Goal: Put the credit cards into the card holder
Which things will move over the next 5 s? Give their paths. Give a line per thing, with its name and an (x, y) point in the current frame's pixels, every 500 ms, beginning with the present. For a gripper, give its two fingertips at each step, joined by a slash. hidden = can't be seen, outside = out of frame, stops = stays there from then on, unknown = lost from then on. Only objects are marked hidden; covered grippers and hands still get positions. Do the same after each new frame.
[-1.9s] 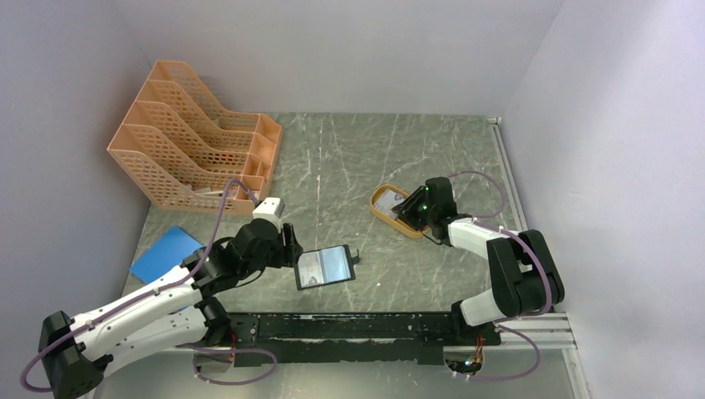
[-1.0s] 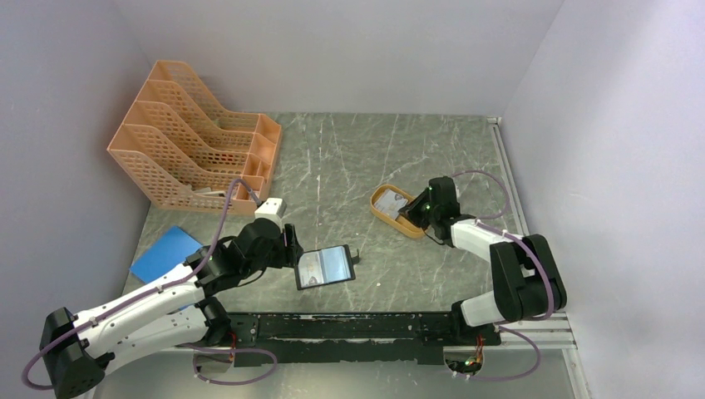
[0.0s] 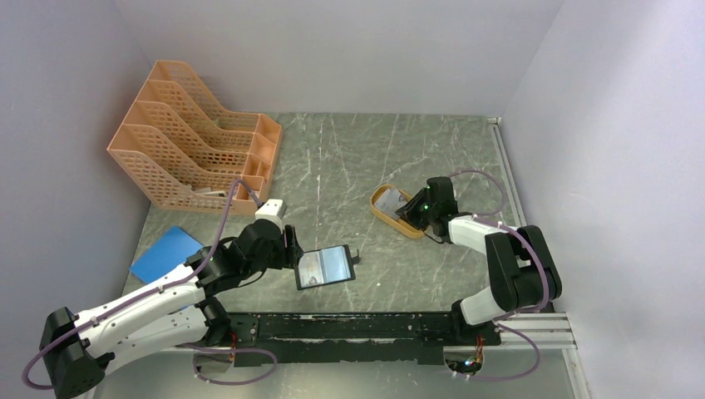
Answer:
orange oval tray: (399, 211) (399, 211) (399, 211) (395, 216) (392, 221) (389, 225) (388, 227) (389, 226) (388, 226) (383, 225) (379, 225)
silver credit card with gold lettering: (389, 202) (389, 202) (389, 202) hidden hidden hidden hidden (376, 218) (374, 219) (366, 223) (361, 225)
stack of silver cards: (407, 217) (407, 217) (407, 217) hidden hidden hidden hidden (397, 231) (395, 230) (389, 227) (386, 226)
robot's left gripper: (283, 249)/(301, 251) (283, 249)/(302, 251) (288, 248)/(306, 250) (316, 225)/(334, 228) (310, 228)/(328, 231) (305, 233)/(323, 236) (328, 211)/(347, 214) (350, 212)/(365, 217) (354, 222)/(360, 225) (347, 233)/(351, 234) (338, 233)/(352, 235)
robot's right gripper: (398, 211)/(402, 215) (398, 211)/(404, 217) (395, 206)/(405, 214) (374, 205)/(387, 208) (367, 213)/(378, 212) (362, 229)/(369, 226) (375, 211)/(391, 211) (414, 221)/(428, 228) (415, 229)/(422, 232) (409, 224)/(414, 225) (400, 209)/(415, 214)

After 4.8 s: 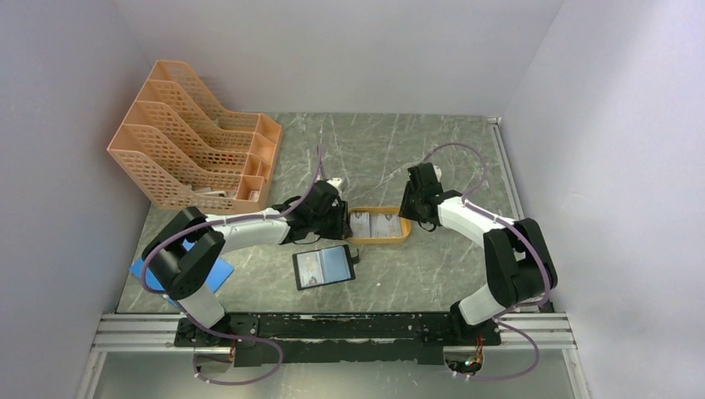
robot's left gripper: (343, 234)/(352, 235) (334, 226)/(348, 228) (332, 225)/(345, 226) (333, 228)/(345, 229) (334, 227)/(345, 228) (335, 228)/(344, 228) (338, 227)/(343, 227) (341, 226)/(343, 226) (342, 226)/(342, 226) (338, 219)/(346, 220) (318, 194)/(332, 194)
robot's right gripper: (402, 213)/(411, 215) (377, 201)/(394, 204) (357, 215)/(374, 218) (359, 222)/(374, 225) (363, 222)/(368, 223) (365, 221)/(371, 223) (357, 221)/(370, 224) (362, 219)/(368, 220) (369, 218)/(374, 220) (371, 202)/(382, 208) (373, 177)/(377, 197)

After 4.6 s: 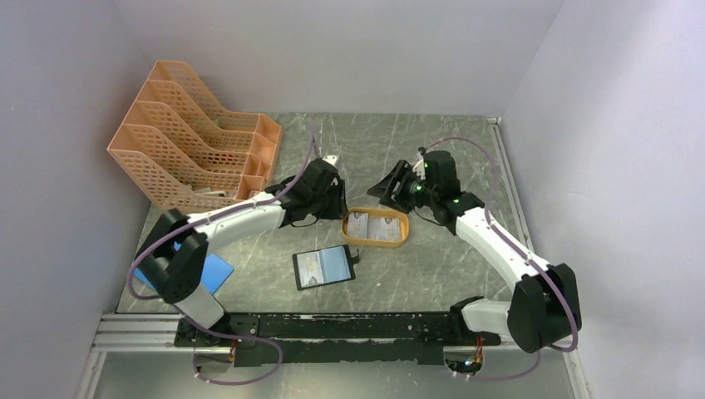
robot's left gripper: (336, 212)/(347, 213) (312, 195)/(327, 194) (305, 206)/(322, 205) (313, 211)/(328, 211) (324, 222)/(339, 223) (326, 227)/(340, 229) (326, 230)/(339, 231) (327, 228)/(339, 229) (327, 221)/(342, 222) (332, 221)/(345, 222) (337, 223)/(347, 224)
robot's right gripper: (369, 192)/(380, 200) (376, 172)/(377, 195) (373, 169)/(372, 196) (369, 181)/(381, 195) (361, 216)/(379, 221) (360, 218)/(376, 222) (358, 220)/(372, 223) (364, 218)/(367, 219) (368, 218)/(370, 219) (369, 219)/(370, 219) (370, 225)/(375, 227)

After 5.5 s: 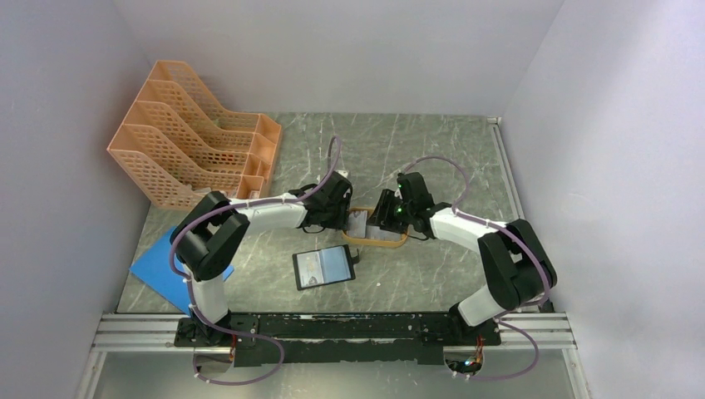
silver credit card with gold lettering: (357, 225) (358, 225) (359, 225) (361, 225) (364, 225) (365, 225) (366, 225) (367, 224) (370, 216) stops
robot's left gripper: (337, 224)/(348, 226) (337, 225)/(348, 226) (339, 226)/(350, 227) (339, 226)/(349, 228) (339, 226)/(349, 228) (339, 226)/(349, 228) (339, 226)/(349, 228) (339, 226)/(349, 228) (338, 226)/(348, 227) (333, 209)/(347, 211) (322, 202)/(337, 203)
robot's right gripper: (368, 222)/(380, 226) (369, 222)/(381, 227) (364, 222)/(375, 227) (368, 223)/(373, 225) (371, 223)/(375, 224) (369, 225)/(374, 227) (373, 223)/(375, 224) (373, 220)/(375, 221) (375, 220)/(375, 220) (376, 204)/(376, 204) (377, 209)/(377, 209)

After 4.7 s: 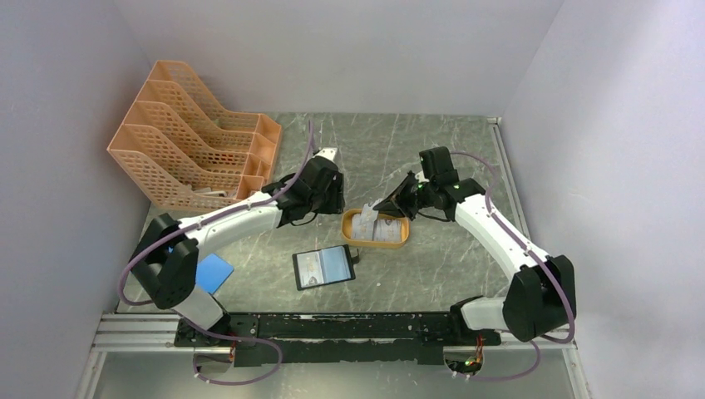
silver credit card with gold lettering: (368, 216) (365, 215) (362, 215) (360, 216) (354, 218) stops
robot's left gripper: (330, 203)/(344, 205) (314, 207)/(329, 208) (330, 208)/(340, 210) (333, 200)/(335, 208) (338, 201)/(338, 211) (342, 200)/(341, 209) (340, 202)/(338, 212) stops
robot's right gripper: (376, 209)/(376, 209) (376, 211)/(376, 211) (368, 210)/(368, 210) (369, 209)/(369, 209) (362, 213)/(362, 213) stops

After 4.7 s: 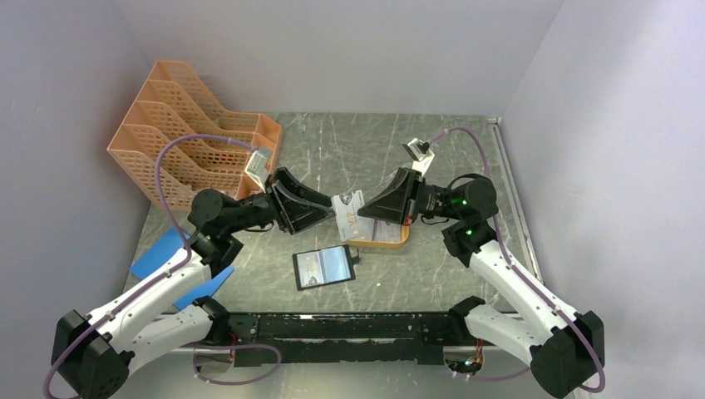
silver credit card with gold lettering: (350, 215) (350, 215) (350, 214) (350, 218) (350, 223) (350, 226) (350, 231) stops
robot's left gripper: (334, 200)/(333, 211) (336, 200)/(336, 209) (338, 199)/(337, 204) (339, 199)/(339, 200) (343, 196)/(342, 204) (347, 191)/(346, 198) (351, 198)/(351, 199) (351, 214)/(351, 214) (352, 212)/(353, 212) (352, 207)/(352, 207) (352, 205)/(352, 205)
robot's right gripper: (358, 210)/(358, 210) (357, 209)/(357, 209) (356, 209)/(356, 209) (356, 212)/(356, 212) (354, 220)/(354, 220) (354, 220)/(354, 220) (354, 220)/(354, 220) (354, 234)/(354, 234) (355, 233)/(355, 233) (356, 229)/(356, 229) (356, 227)/(356, 227)

